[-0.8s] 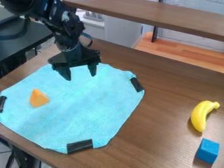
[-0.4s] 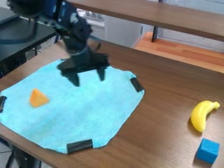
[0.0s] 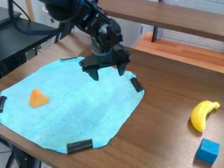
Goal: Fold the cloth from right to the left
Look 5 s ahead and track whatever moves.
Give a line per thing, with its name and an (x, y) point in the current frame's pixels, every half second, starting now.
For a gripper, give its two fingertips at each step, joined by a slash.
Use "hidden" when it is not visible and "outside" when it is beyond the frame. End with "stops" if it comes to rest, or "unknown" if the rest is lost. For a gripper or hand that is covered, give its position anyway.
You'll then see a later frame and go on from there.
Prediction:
light blue cloth with black tape: (71, 104) (71, 104) (71, 104) (71, 104) (72, 104) (71, 104) (68, 104) (64, 105) (59, 105) (54, 104) (49, 103)
black robot gripper: (97, 80)/(121, 75) (107, 79)/(130, 74) (117, 78)/(139, 72) (123, 80)/(143, 75) (126, 85)/(144, 81) (127, 87)/(142, 84) (122, 80)/(130, 78) (112, 74)/(115, 73) (83, 74)/(87, 73) (55, 74)/(59, 73) (37, 76)/(41, 74)

